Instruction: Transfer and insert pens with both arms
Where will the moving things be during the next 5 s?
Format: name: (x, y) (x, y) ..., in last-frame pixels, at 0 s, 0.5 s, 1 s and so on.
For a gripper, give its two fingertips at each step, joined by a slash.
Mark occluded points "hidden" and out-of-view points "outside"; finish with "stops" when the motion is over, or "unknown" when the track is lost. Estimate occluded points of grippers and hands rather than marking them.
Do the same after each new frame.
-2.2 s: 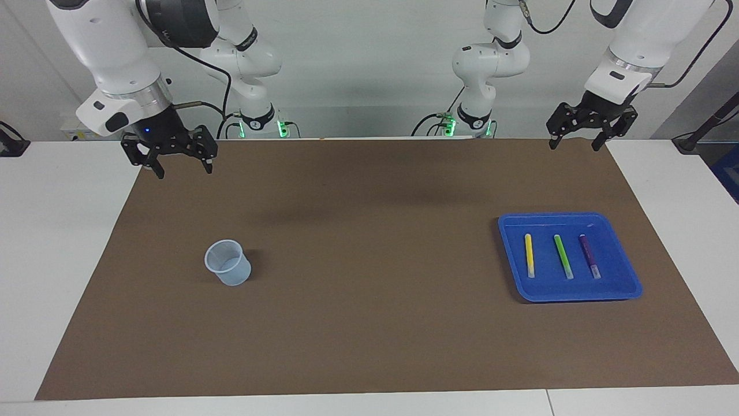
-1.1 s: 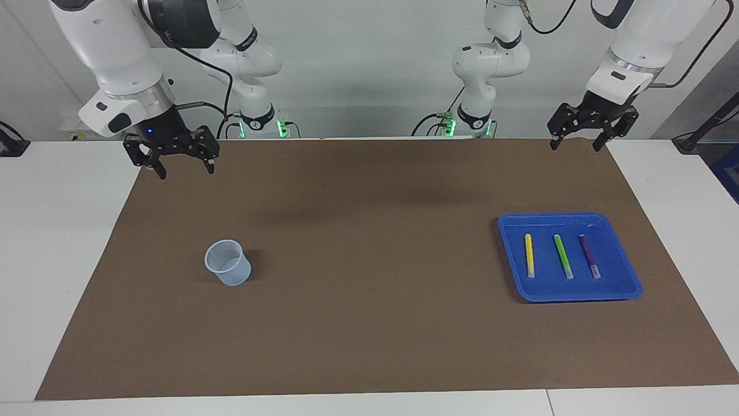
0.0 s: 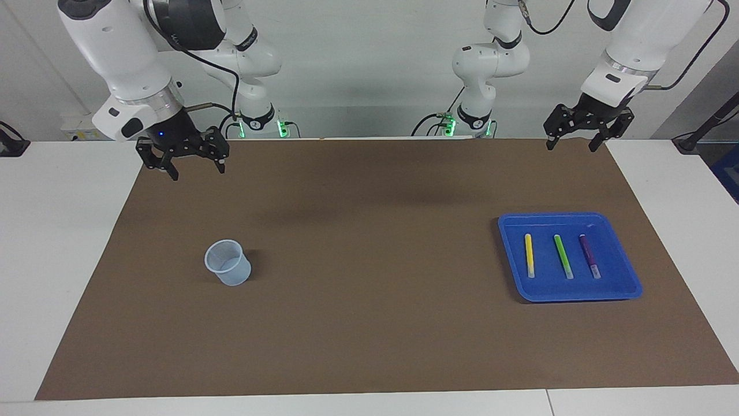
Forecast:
robot's left gripper: (552, 147)/(591, 148) (545, 150)/(583, 151) (544, 161)/(582, 162) (543, 194)/(579, 194) (548, 209)/(584, 211) (542, 224)/(575, 226) (536, 254)/(566, 255) (534, 259)/(561, 260) (531, 257)/(555, 259) (525, 257)/(548, 258) (524, 256)/(546, 257)
robot's right gripper: (178, 176)/(221, 170) (183, 176)/(226, 169) (185, 175)/(228, 168) (192, 174)/(235, 166) (194, 174)/(236, 166) (194, 174)/(237, 166) (194, 175)/(237, 166) (197, 174)/(240, 166) (213, 171)/(254, 164) stops

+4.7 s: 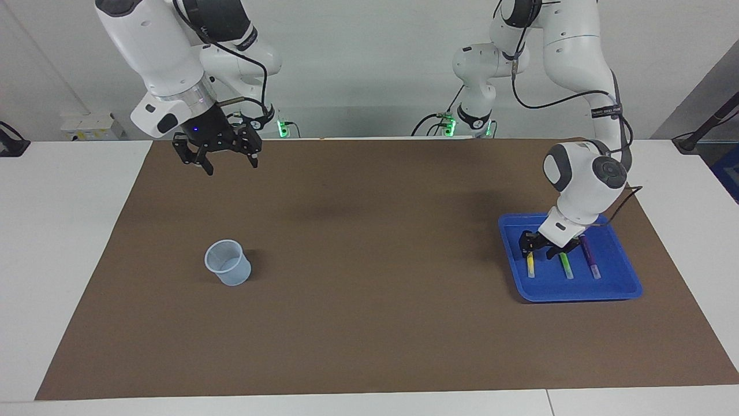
yellow pen: (529, 255) (529, 255) (530, 255) (533, 255) (532, 249) (514, 236) (488, 223) (458, 215) (440, 210) (406, 207) (397, 204)
robot's left gripper: (525, 257)/(548, 258) (524, 256)/(545, 257) (526, 257)/(540, 257) (530, 257)/(535, 257) (536, 253)/(542, 253) (521, 241)/(526, 240) (490, 227)/(492, 224) (453, 219)/(455, 215) (429, 213)/(430, 208) (403, 213)/(403, 207) (396, 208)/(396, 202)
robot's right gripper: (213, 171)/(255, 164) (216, 171)/(257, 164) (216, 171)/(257, 164) (217, 171)/(257, 164) (217, 170)/(257, 164) (235, 167)/(273, 164) (283, 169)/(315, 170) (323, 168)/(350, 171) (355, 171)/(380, 175) (372, 183)/(395, 187) (367, 195)/(390, 201)

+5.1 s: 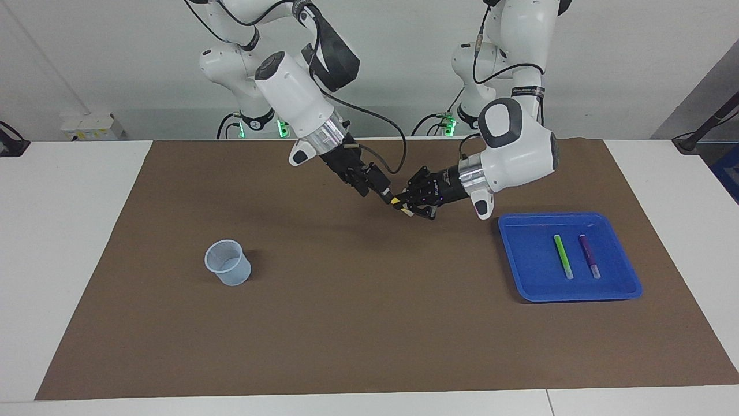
yellow pen: (396, 203) (395, 203) (393, 202) (393, 202) (393, 201) (394, 201) (394, 201) (391, 203) (366, 209) (309, 216) (252, 221)
robot's left gripper: (396, 208)/(396, 202) (394, 207)/(393, 201) (394, 207)/(393, 201) (394, 208)/(393, 202) (394, 208)/(394, 202) (395, 209)/(394, 203) (396, 213)/(394, 197) (400, 215)/(400, 184) (425, 216)/(428, 187) (436, 211)/(447, 187) (472, 214)/(492, 200)
robot's right gripper: (368, 194)/(390, 200) (374, 192)/(395, 198) (380, 194)/(395, 198) (384, 196)/(393, 199) (384, 197)/(391, 199) (384, 198)/(389, 200) (385, 198)/(389, 200) (382, 200)/(387, 201) (355, 211)/(360, 211) (303, 217)/(310, 216) (243, 222)/(251, 220)

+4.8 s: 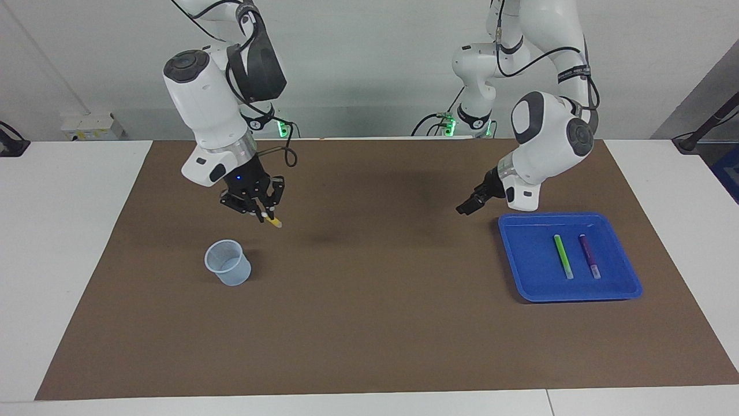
yellow pen: (269, 217) (225, 226) (219, 240) (215, 247) (218, 256) (218, 266) stops
green pen: (563, 257) (563, 257) (563, 257) (563, 257) (563, 257) (563, 257) (563, 257) (563, 257) (560, 255) (558, 254) (542, 240)
robot's left gripper: (461, 212)/(478, 194) (490, 221)/(514, 211) (528, 232)/(554, 227) (553, 251)/(580, 246) (558, 261)/(583, 256) (559, 262)/(582, 260) (555, 262)/(577, 261) (556, 263)/(570, 262) (559, 261)/(564, 261) (556, 260)/(561, 260) (542, 249)/(545, 247)
robot's right gripper: (262, 219)/(270, 217) (223, 228)/(231, 225) (214, 245)/(222, 242) (211, 251)/(219, 248) (210, 251)/(219, 248) (196, 250)/(229, 240) (202, 232)/(242, 218) (247, 214)/(283, 203) (274, 203)/(306, 196) (298, 192)/(326, 189) (320, 186)/(344, 186)

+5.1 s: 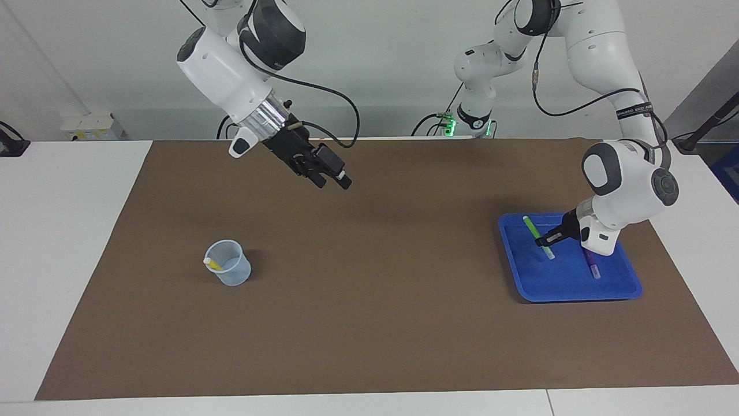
green pen: (538, 237) (532, 228) (486, 210) (444, 197) (420, 194) (402, 194) (409, 192) (413, 192) (414, 192) (413, 192) (402, 196)
robot's left gripper: (539, 245)/(543, 243) (521, 229)/(524, 226) (486, 218)/(488, 214) (447, 205)/(448, 200) (423, 204)/(424, 198) (405, 202)/(406, 196) (413, 199)/(414, 194) (412, 199)/(413, 193) (416, 201)/(417, 195) (416, 201)/(417, 194) (417, 210)/(422, 183)
robot's right gripper: (324, 185)/(347, 185) (345, 181)/(367, 184) (371, 177)/(392, 181) (389, 181)/(410, 186) (397, 184)/(417, 188) (401, 184)/(421, 188) (399, 188)/(418, 191) (402, 189)/(417, 192) (407, 193)/(411, 194) stops

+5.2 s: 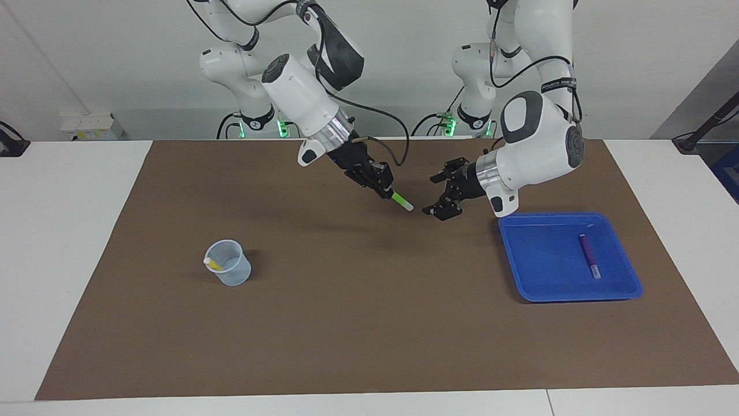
green pen: (396, 198) (329, 206) (265, 219) (228, 234) (229, 239) (229, 243) (235, 257) stops
robot's left gripper: (426, 212)/(432, 183) (431, 211)/(440, 183) (435, 208)/(447, 182) (454, 210)/(474, 191) (474, 218)/(499, 203) (511, 230)/(537, 220) (509, 229)/(535, 221) (540, 239)/(569, 233) (561, 252)/(591, 248) (576, 261)/(608, 260) (578, 264)/(610, 266)
robot's right gripper: (387, 196)/(392, 196) (326, 206)/(333, 204) (262, 221)/(270, 218) (224, 235)/(232, 232) (226, 241)/(233, 238) (227, 247)/(235, 244) (223, 249)/(243, 241) (215, 248)/(251, 233) (231, 236)/(268, 222) (260, 222)/(298, 211) (292, 210)/(328, 201)

